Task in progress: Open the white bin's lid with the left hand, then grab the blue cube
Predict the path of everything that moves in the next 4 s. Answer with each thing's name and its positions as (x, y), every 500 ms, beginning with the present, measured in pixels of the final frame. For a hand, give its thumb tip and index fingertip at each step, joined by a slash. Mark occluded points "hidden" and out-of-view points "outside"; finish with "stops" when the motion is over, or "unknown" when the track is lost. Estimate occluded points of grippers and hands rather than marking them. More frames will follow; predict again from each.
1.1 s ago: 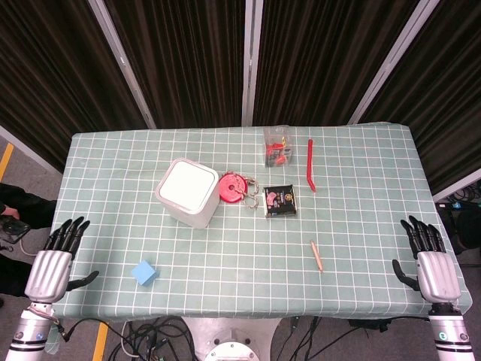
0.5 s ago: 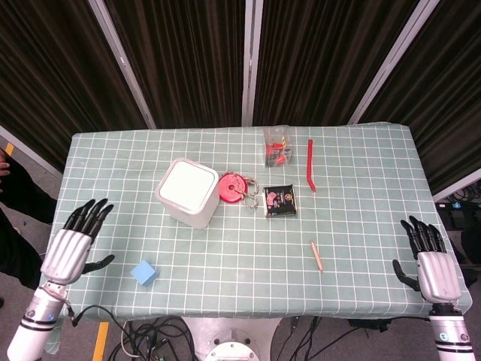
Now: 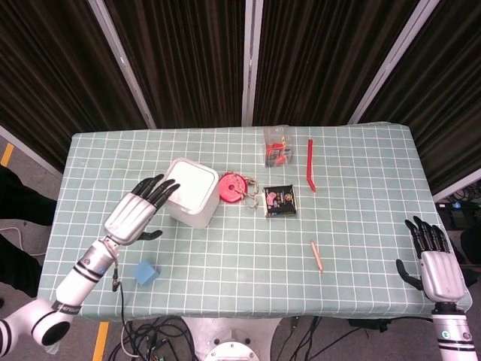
blue cube: (144, 273) (144, 273) (144, 273) (145, 273) (146, 274) (145, 274) (144, 275) (145, 243) (176, 204)
left robot hand: (162, 232)/(179, 185) (171, 235)/(190, 190) (148, 227)/(158, 177) (130, 269)/(138, 219) (143, 297)/(155, 250) (147, 291)/(157, 254) (151, 285)/(155, 263) (155, 253)/(156, 231) (180, 215)/(185, 186)

